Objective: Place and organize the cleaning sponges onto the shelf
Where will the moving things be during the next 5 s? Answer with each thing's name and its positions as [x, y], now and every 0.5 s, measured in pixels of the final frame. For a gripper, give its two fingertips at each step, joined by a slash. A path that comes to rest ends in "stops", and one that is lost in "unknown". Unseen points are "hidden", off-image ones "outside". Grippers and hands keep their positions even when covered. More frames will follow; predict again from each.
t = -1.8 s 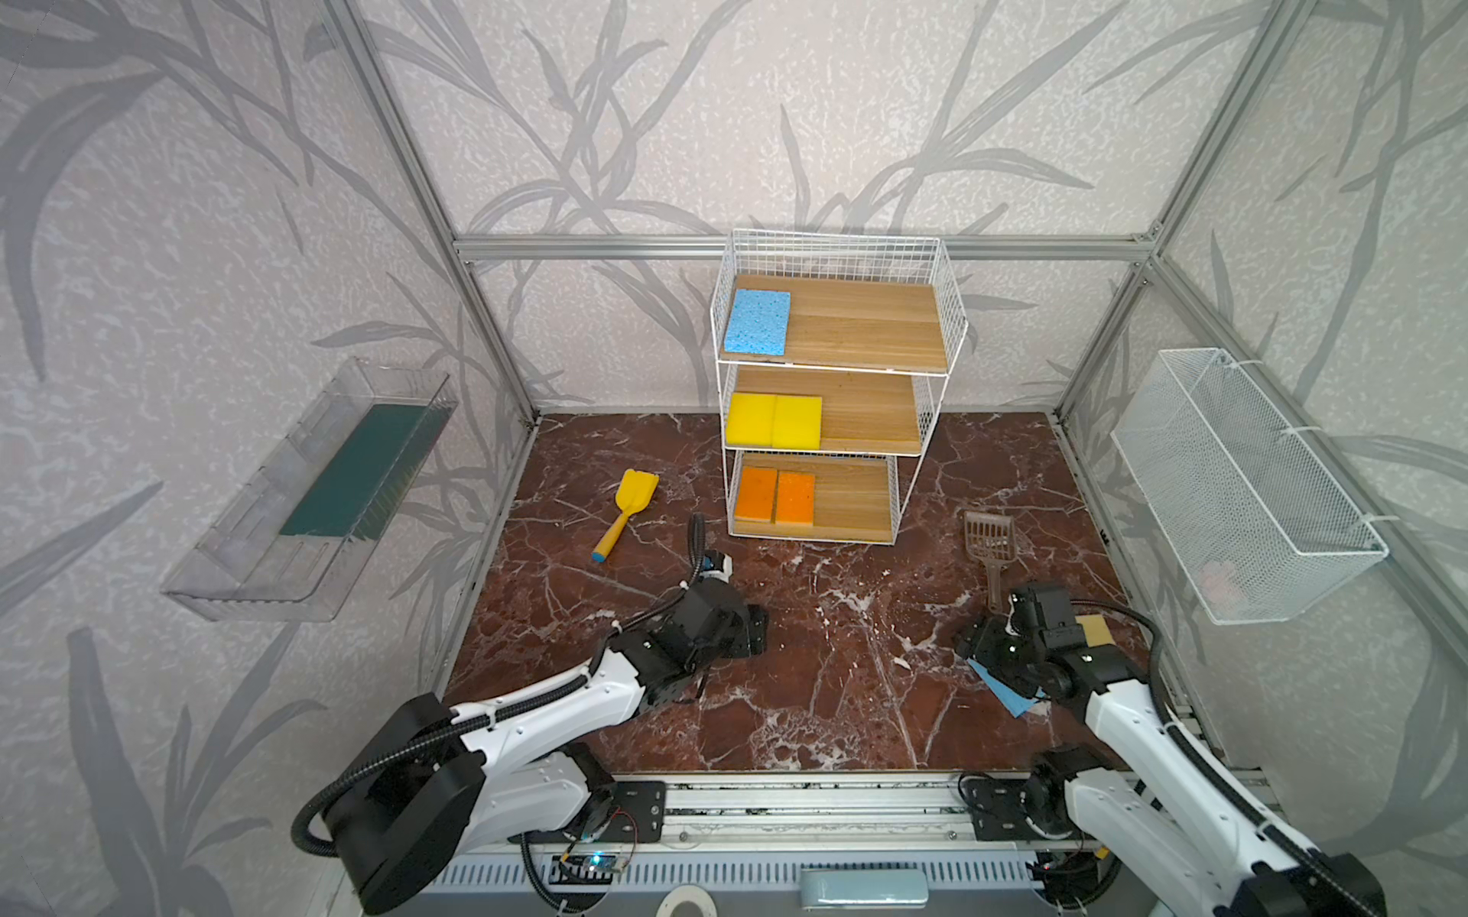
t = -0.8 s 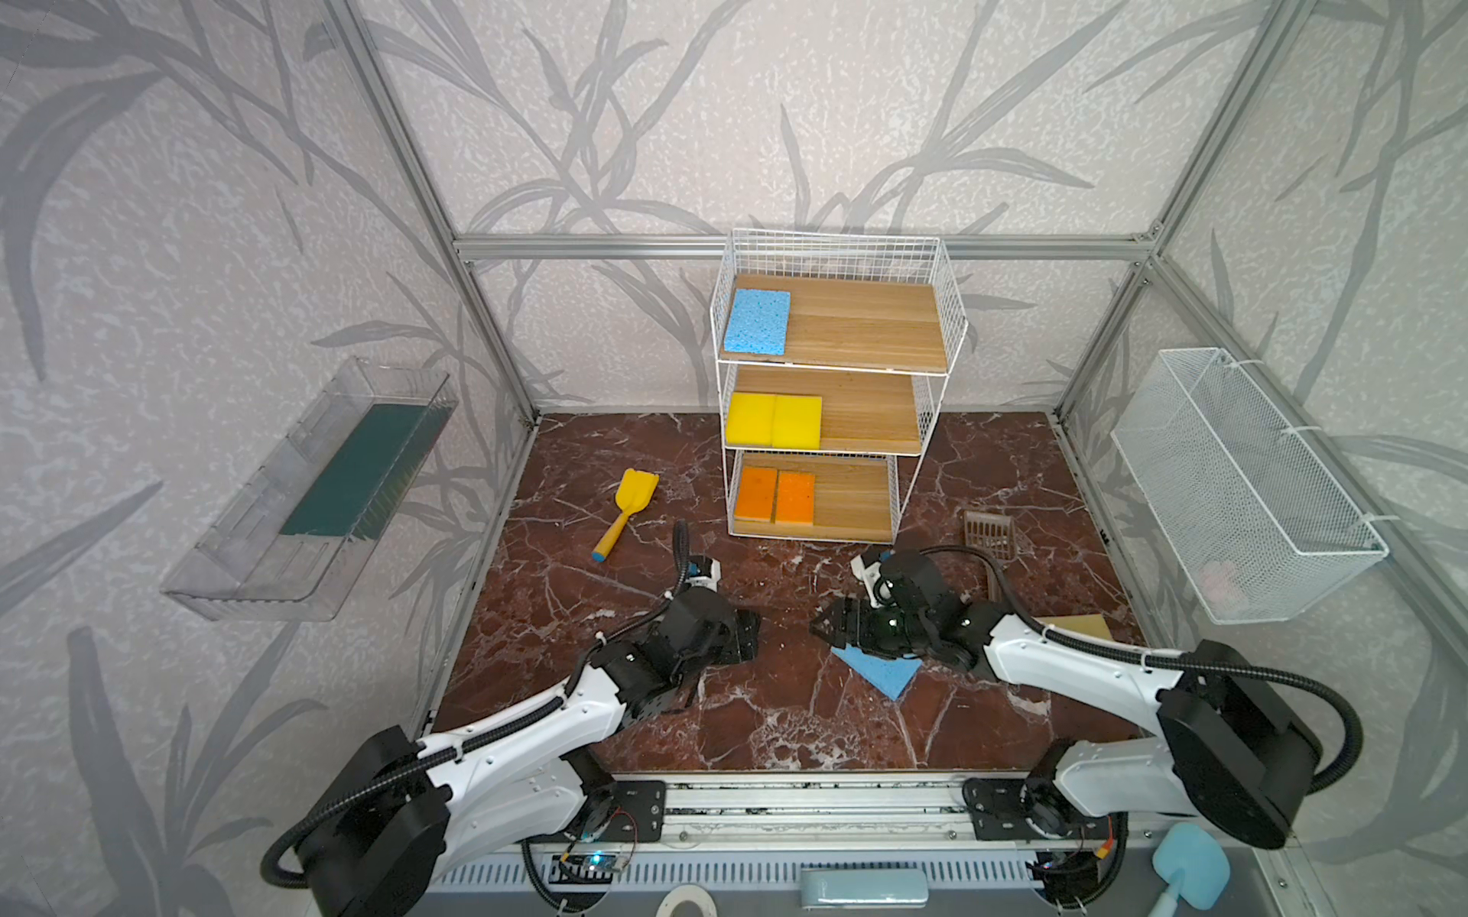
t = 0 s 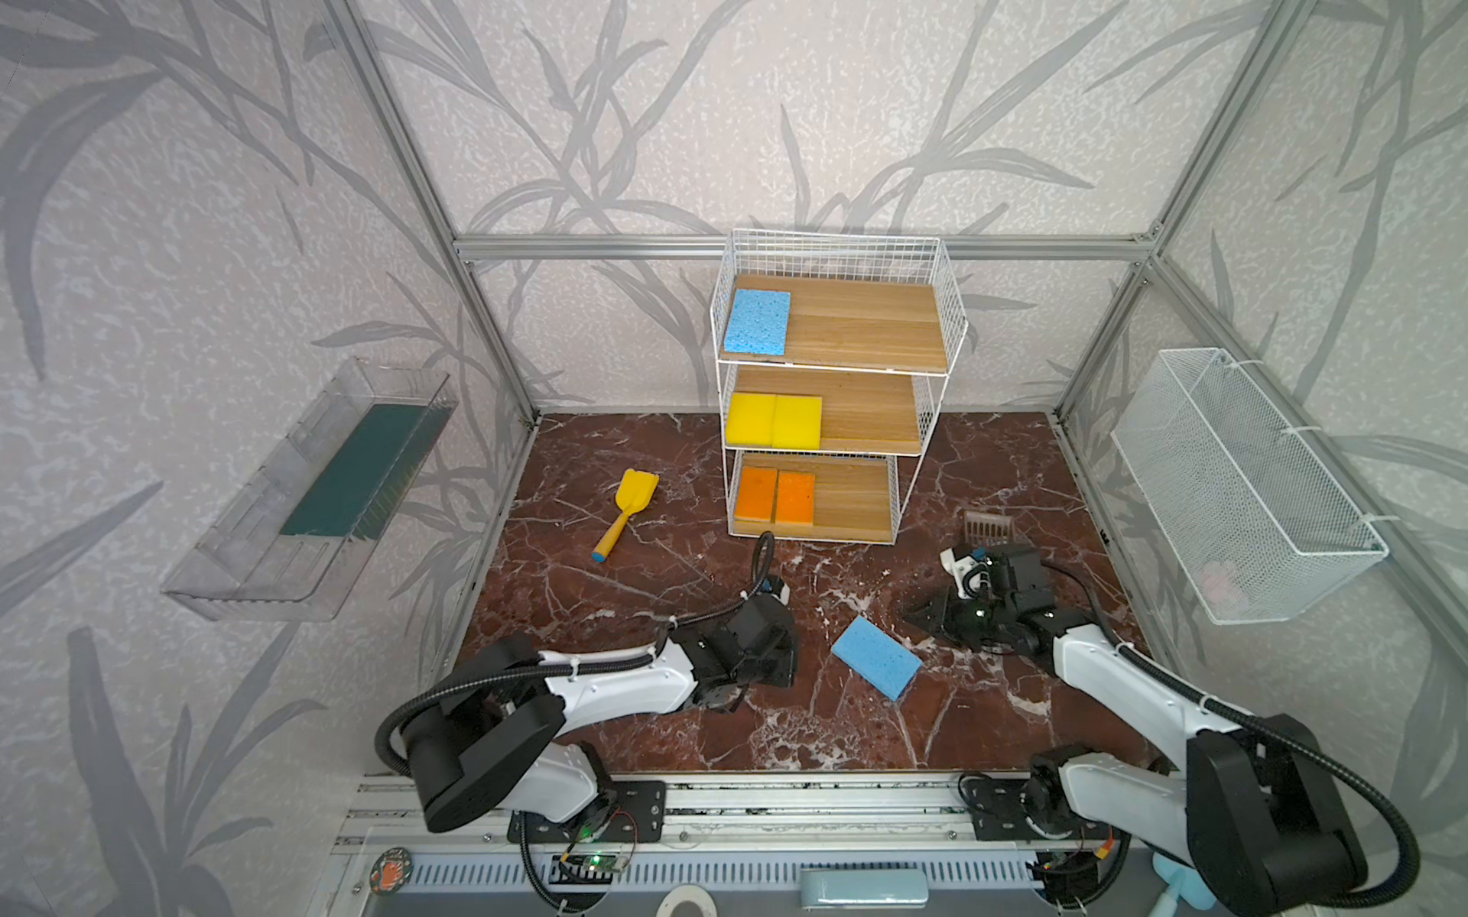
light blue sponge: [876, 658] [875, 657] [874, 656] [870, 656] [867, 656] [867, 656] [867, 656] [867, 650] [869, 597] [860, 505] [844, 412]
robot's left gripper: [790, 653]/[791, 653] [835, 663]/[836, 663] [853, 662]/[854, 662] [843, 644]/[844, 644] [809, 620]/[834, 624] [763, 613]/[797, 616] [755, 620]/[788, 622] [743, 621]/[777, 622] [732, 615]/[766, 616] [720, 617]/[755, 617] [709, 624]/[744, 623]
robot's right gripper: [902, 616]/[909, 620] [904, 642]/[905, 642] [900, 659]/[901, 660] [890, 671]/[891, 671] [890, 649]/[911, 655] [887, 682]/[909, 687] [883, 686]/[897, 690] [886, 689]/[888, 690] [888, 643]/[890, 643] [888, 548]/[889, 548] [860, 458]/[862, 457]

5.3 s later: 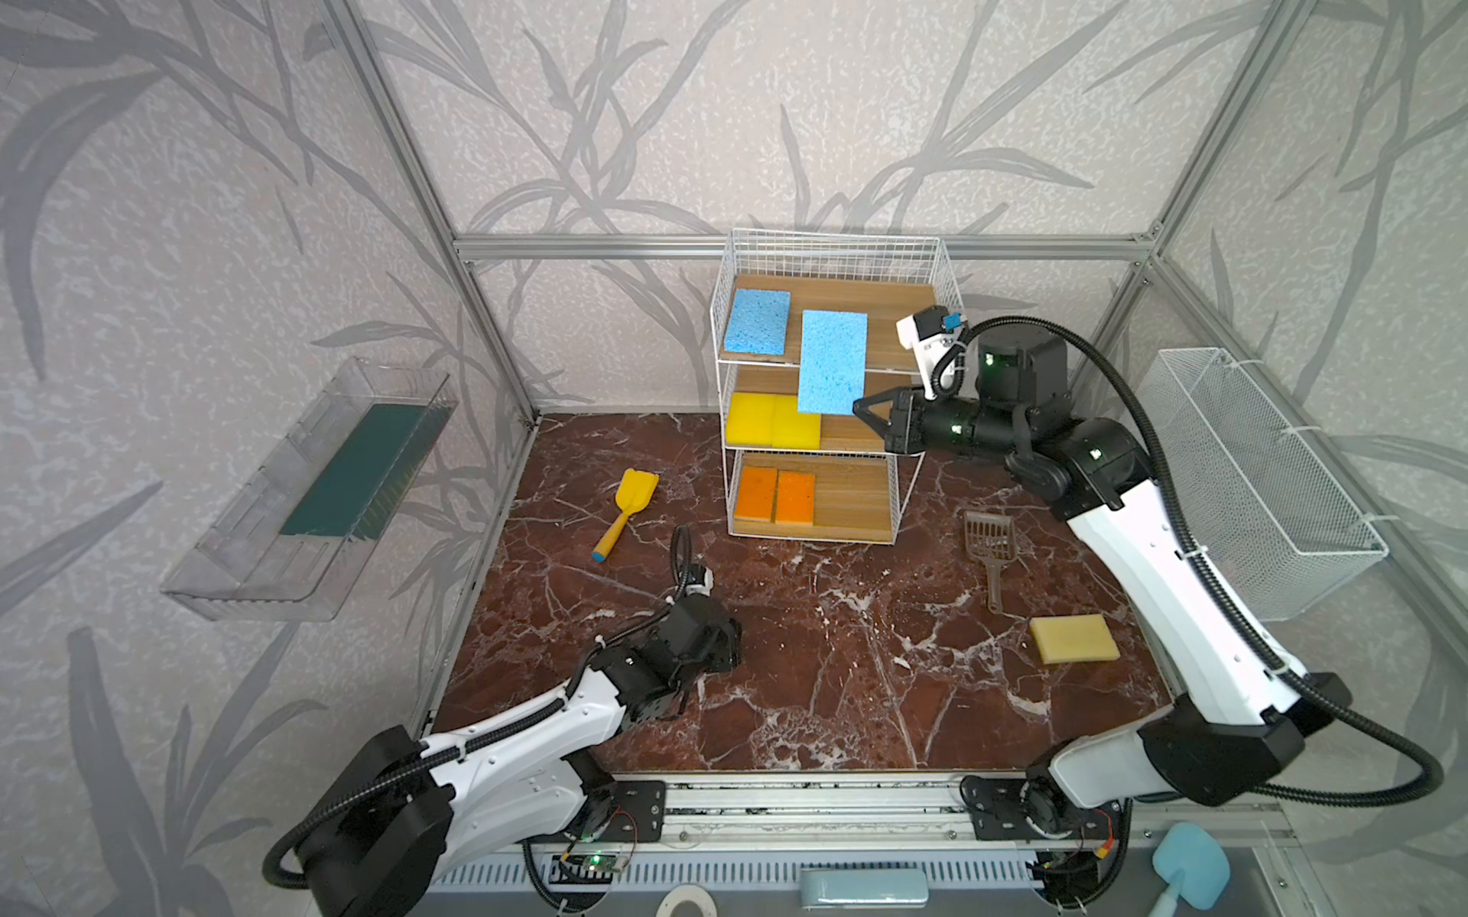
light blue sponge: [833, 362] [819, 307] [825, 303] [819, 311] stops
robot's left gripper: [705, 629]/[740, 628] [701, 637]/[735, 636] [701, 638]/[735, 636] [701, 639]/[735, 638] [703, 638]/[737, 637] [711, 606]/[748, 606] [713, 604]/[753, 605] [712, 622]/[751, 623] [745, 603]/[783, 604] [767, 610]/[804, 613] [765, 619]/[801, 621]
robot's right gripper: [854, 407]/[856, 407] [841, 352]/[842, 352] [845, 343]/[847, 343] [839, 343]/[844, 343] [832, 338]/[854, 340] [822, 353]/[850, 353] [893, 506]/[925, 501] [971, 577]/[1006, 593] [1044, 571]/[1084, 612] [1079, 603]/[1110, 657] [1063, 615]/[1095, 668]

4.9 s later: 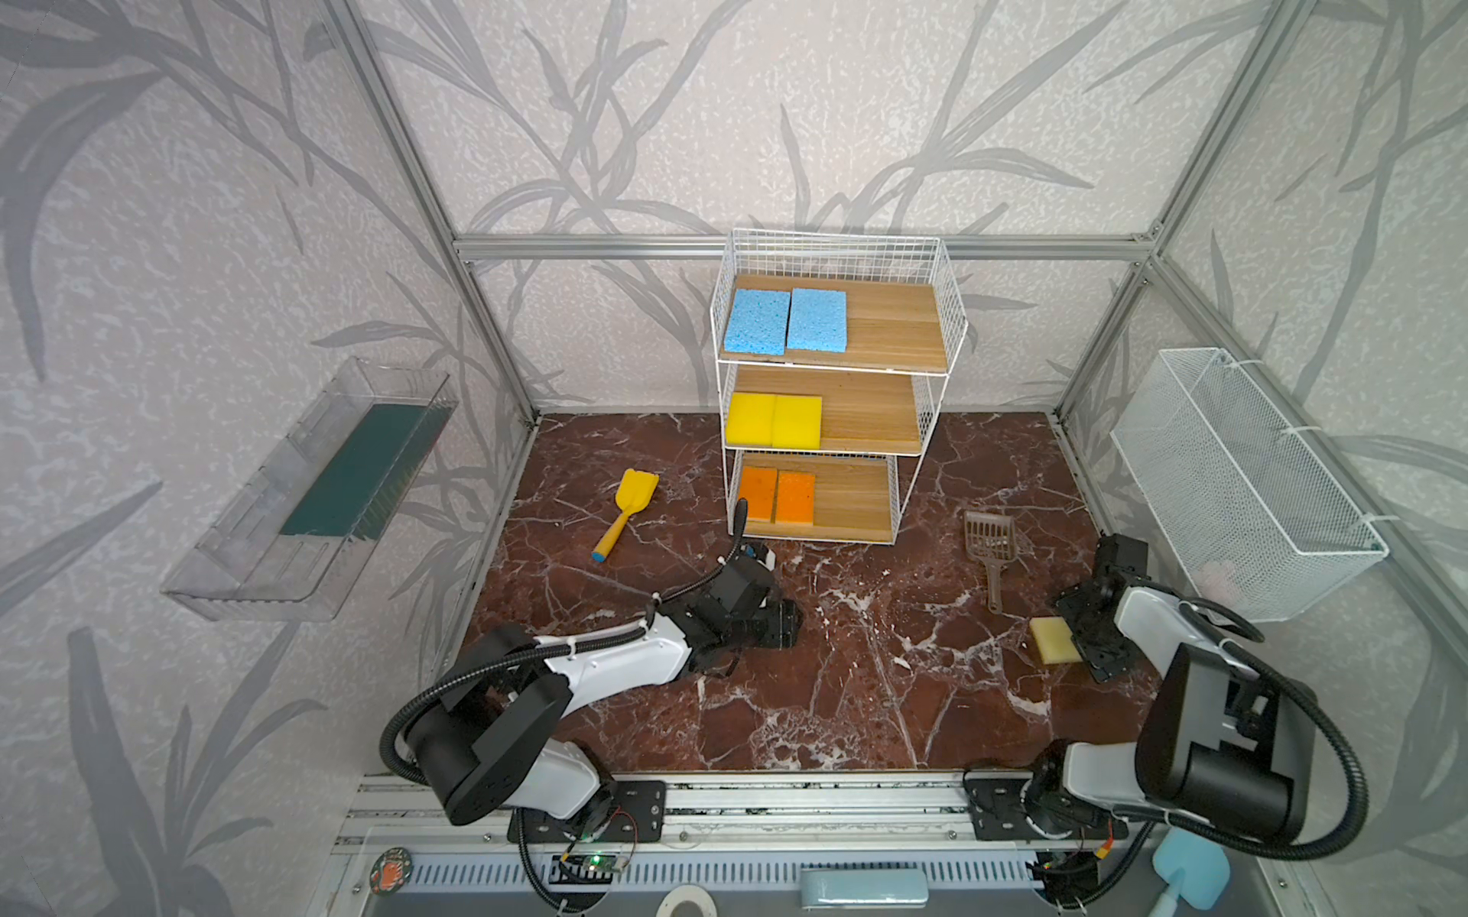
orange and tan sponge: [1073, 637] [1072, 632] [1061, 622] [1060, 626] [993, 609] [892, 580] [867, 575] [846, 572] [790, 586] [790, 600] [798, 605]
robot's left gripper: [766, 617]/[802, 619] [764, 622]/[800, 624] [767, 630]/[803, 632] [772, 633]/[808, 636] [782, 613]/[817, 618] [810, 605]/[843, 615] [825, 602]/[851, 609] [830, 600]/[834, 601] [768, 624]/[774, 625] [802, 626]/[830, 638] [819, 626]/[858, 642]
robot's right gripper: [1067, 615]/[1099, 669] [1064, 610]/[1093, 655] [1061, 603]/[1081, 634] [1067, 607]/[1086, 639] [999, 586]/[1018, 608] [882, 562]/[904, 571] [843, 558]/[866, 564] [840, 557]/[869, 566] [873, 555]/[904, 570] [871, 571]/[902, 586] [871, 589]/[904, 600]

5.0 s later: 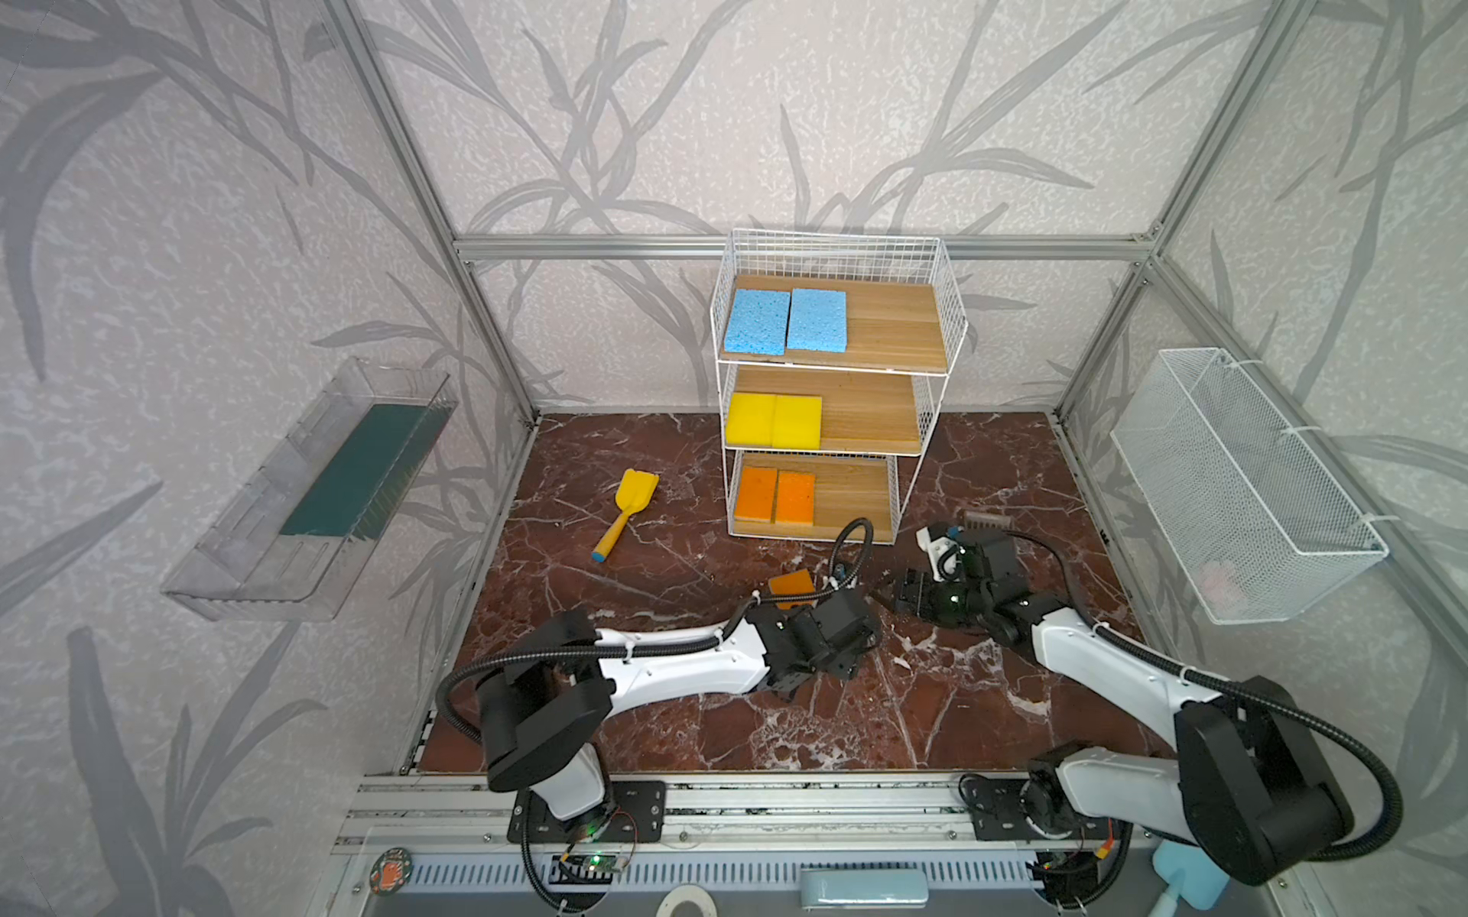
orange and tan sponge: [798, 605] [798, 608] [796, 608] [801, 601] [824, 576] [837, 547] [837, 521] [840, 506] stops
robot's left gripper: [815, 625]/[855, 641] [716, 628]/[760, 630] [703, 638]/[746, 637] [706, 637]/[748, 635] [708, 638]/[750, 636] [704, 644]/[746, 642] [698, 653]/[740, 651] stops
robot's right gripper: [870, 592]/[902, 602] [834, 625]/[853, 626] [816, 630]/[829, 631] [819, 630]/[823, 630] [843, 610]/[845, 610] [851, 578]/[853, 578] [848, 556]/[849, 556] [846, 537]/[848, 537] [851, 533]/[853, 533] stops

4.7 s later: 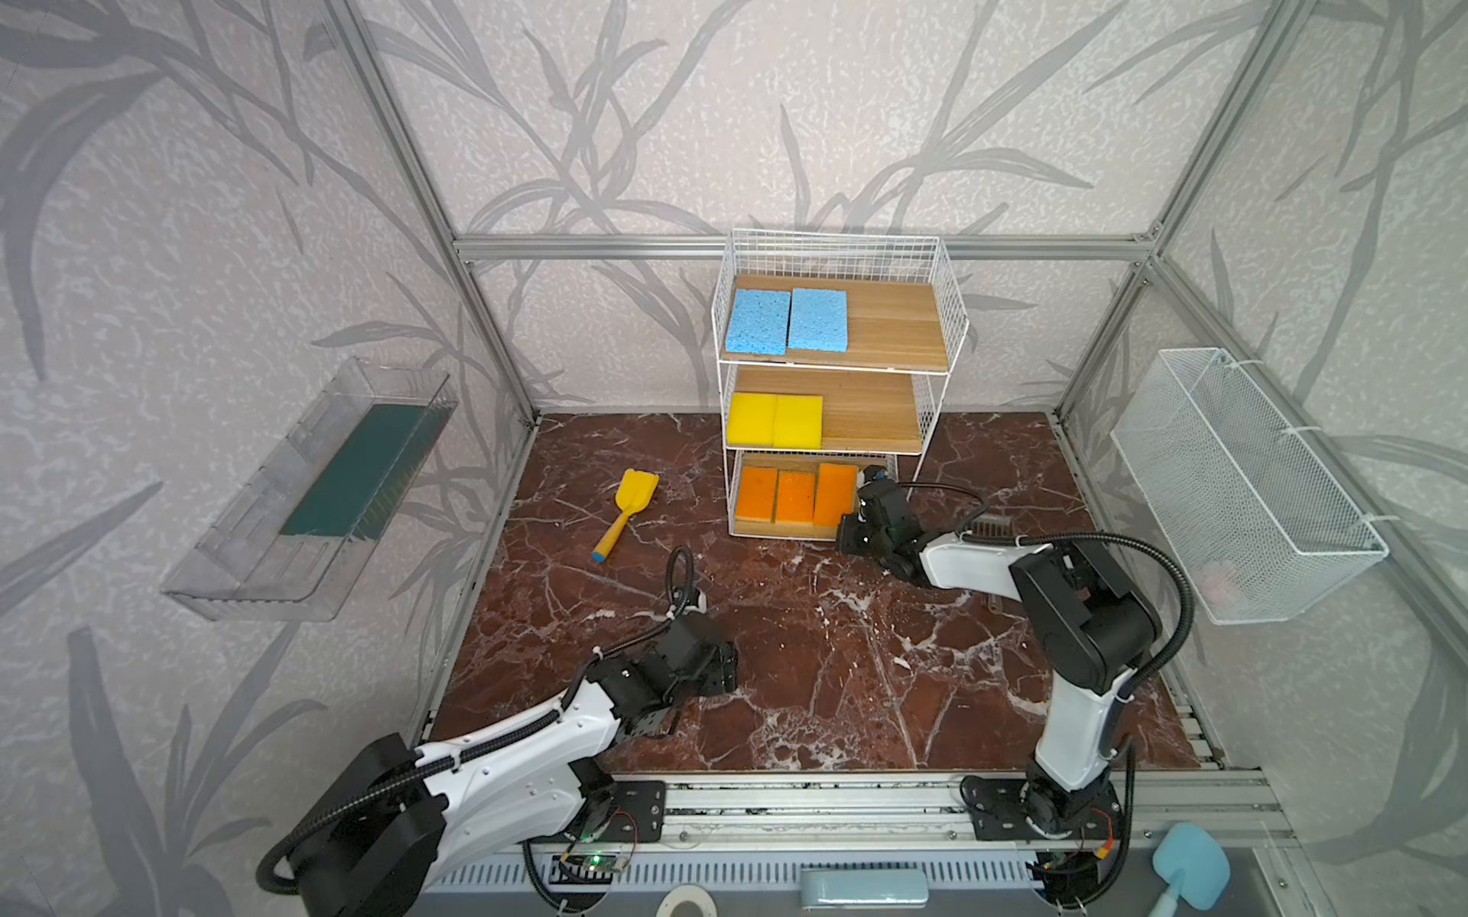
robot's right gripper: [844, 525]/[845, 525] [842, 524]/[844, 524] [835, 529]/[854, 532] [833, 532]/[864, 535] [840, 530]/[870, 539] [840, 499]/[869, 513] [841, 499]/[871, 513] [834, 488]/[863, 500] [824, 484]/[854, 493] stops

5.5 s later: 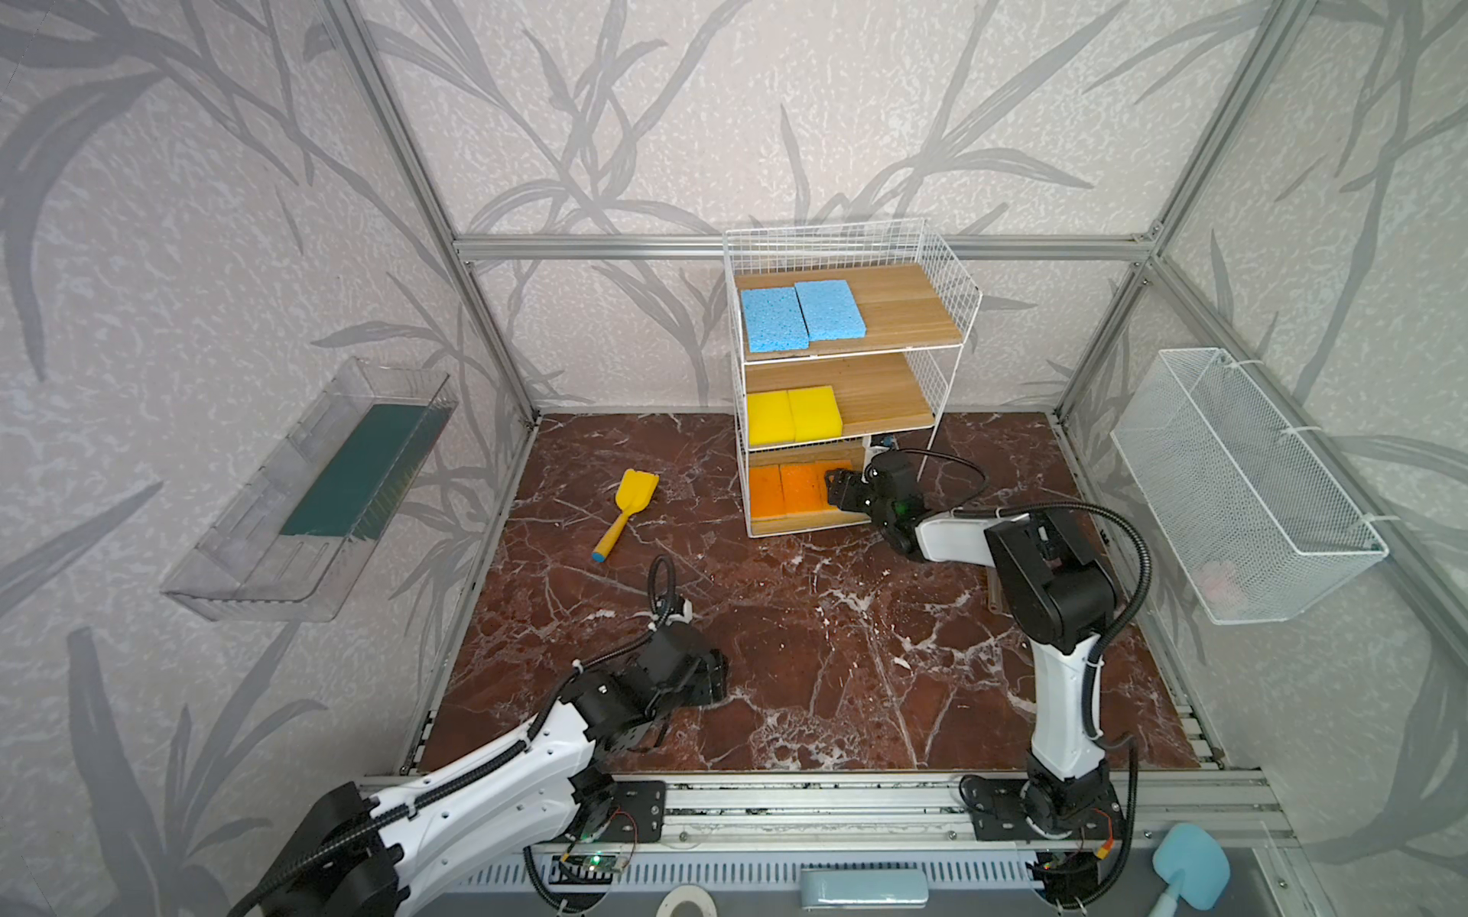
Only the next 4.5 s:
robot's left gripper: [684, 667]/[726, 663] [688, 665]/[729, 662] [680, 648]/[722, 645] [644, 609]/[699, 606] [572, 543]/[648, 539] [560, 537]/[623, 530] [560, 543]/[617, 533] [566, 553]/[622, 541] [568, 541]/[624, 529] [567, 541]/[623, 529]
robot's right gripper: [828, 472]/[860, 476] [833, 474]/[865, 478] [827, 493]/[863, 491] [869, 527]/[911, 524] [942, 526]/[1003, 534] [953, 534]/[1016, 541] [955, 544]/[1018, 547] [964, 545]/[1026, 550] [950, 539]/[1009, 536] [950, 534]/[1007, 532]

